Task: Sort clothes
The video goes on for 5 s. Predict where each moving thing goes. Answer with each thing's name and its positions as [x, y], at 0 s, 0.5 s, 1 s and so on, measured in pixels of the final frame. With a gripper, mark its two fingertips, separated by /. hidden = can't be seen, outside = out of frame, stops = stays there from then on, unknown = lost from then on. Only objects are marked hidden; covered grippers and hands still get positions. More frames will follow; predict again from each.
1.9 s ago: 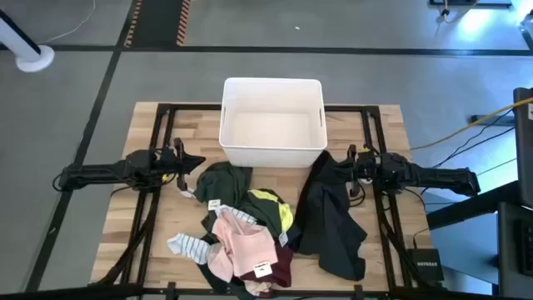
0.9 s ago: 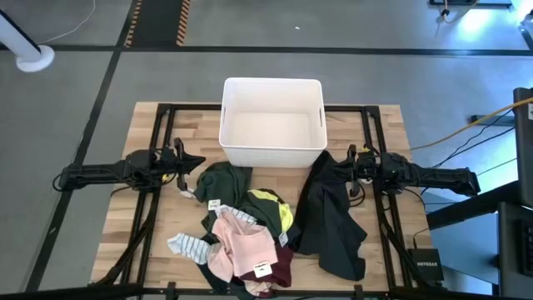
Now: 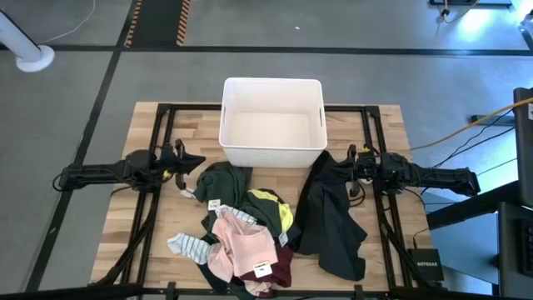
pink garment: [242, 247] [242, 247] [242, 247] [242, 247] [242, 247] [242, 247] [241, 247] [241, 247] [244, 233] [254, 198] [266, 157]
robot's left gripper: [204, 158]/[204, 158] [194, 149]/[194, 150] [182, 142]/[182, 143] [192, 142]/[192, 142] [197, 146]/[197, 146] stops
robot's right gripper: [328, 169]/[328, 167] [328, 169]/[328, 167] [335, 157]/[335, 155] [338, 151]/[338, 149] [327, 176]/[324, 167] [300, 228]/[295, 211] [261, 246]/[257, 229] [256, 247]/[252, 231] [256, 237]/[256, 236] [261, 206]/[261, 205] [280, 120]/[280, 120]

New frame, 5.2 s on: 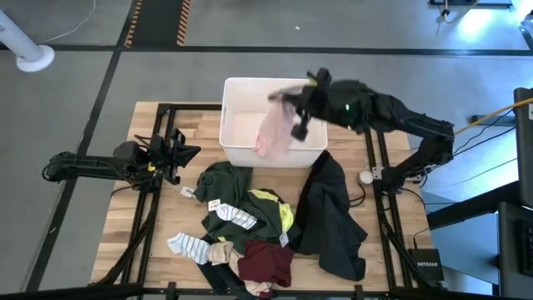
pink garment: [276, 130] [282, 97] [274, 129] [277, 137] stops
white striped sock: [235, 215] [235, 215] [235, 215] [235, 215] [235, 215] [235, 215] [235, 215] [233, 213] [235, 194] [248, 173] [266, 156]
robot's right gripper: [284, 94]/[284, 94] [297, 64]/[297, 64] [285, 104]/[285, 104] [284, 120]/[286, 116] [270, 139]/[272, 128] [256, 206]/[255, 193] [247, 227]/[246, 214] [246, 218]/[246, 217] [245, 202]/[245, 201] [268, 135]/[268, 135] [283, 103]/[284, 103]

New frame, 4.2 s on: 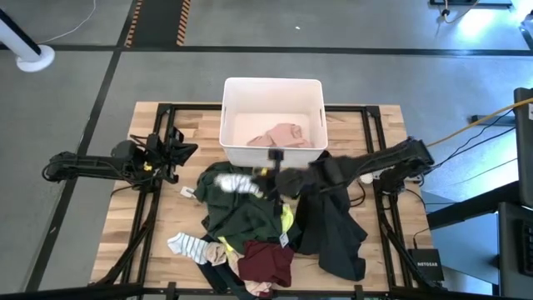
white striped sock: [237, 183] [255, 166] [273, 149] [287, 135] stops
dark green sweater: [236, 206] [236, 206] [236, 206] [236, 206] [236, 206] [236, 206] [236, 206] [236, 206] [236, 205] [236, 202] [239, 180]
robot's right gripper: [251, 180]/[251, 179] [274, 115]/[274, 114] [287, 105]/[287, 105] [291, 122]/[296, 113] [301, 177]/[303, 164] [291, 218]/[289, 205] [267, 235]/[264, 221] [264, 216]/[264, 204] [259, 219]/[260, 207] [255, 207]/[255, 205] [251, 167]/[251, 166]

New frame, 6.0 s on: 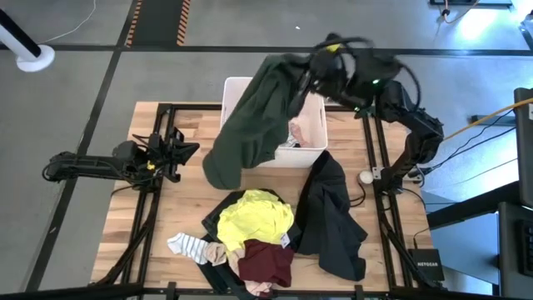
dark green sweater: [253, 119] [299, 83] [305, 67] [289, 91] [274, 116] [266, 131] stops
robot's right gripper: [277, 57]/[278, 55] outside outside [273, 72]/[273, 71] [271, 111]/[273, 107] [266, 133]/[268, 119] [282, 186]/[280, 172] [276, 233]/[271, 218] [270, 253]/[263, 239] [255, 251]/[250, 236] [290, 221]/[286, 208]

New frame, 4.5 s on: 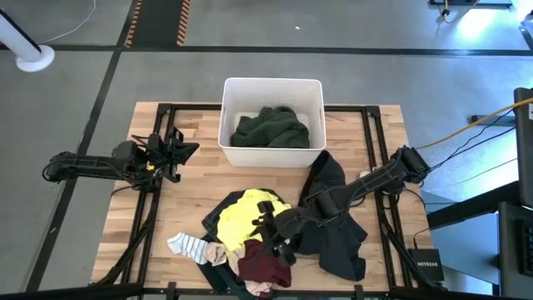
yellow shirt: [254, 218] [253, 218] [250, 218] [246, 217] [246, 205] [248, 186] [273, 135] [284, 94] [313, 74] [301, 78] [280, 104]
robot's right gripper: [255, 251]/[250, 236] [290, 221]/[286, 208] [286, 227]/[282, 215] [275, 218]/[275, 217] [272, 185]/[272, 184] [268, 139]/[268, 137] [286, 62]/[287, 61] outside outside outside [265, 33]/[265, 32]

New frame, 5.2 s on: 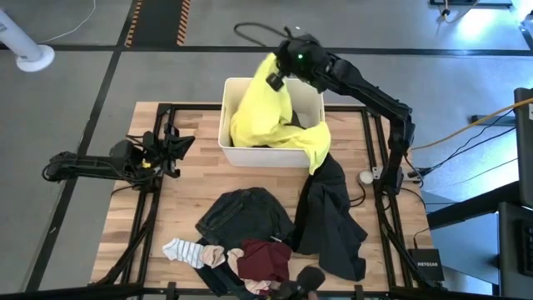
robot's right gripper: [276, 56]/[276, 55] [284, 89]/[290, 79] [299, 135]/[305, 121] [305, 162]/[308, 148] [311, 156]/[314, 148] [309, 150]/[310, 149] [300, 116]/[301, 115] [287, 111]/[288, 110] [280, 121]/[285, 110] [263, 192]/[261, 178] [271, 252]/[265, 239]

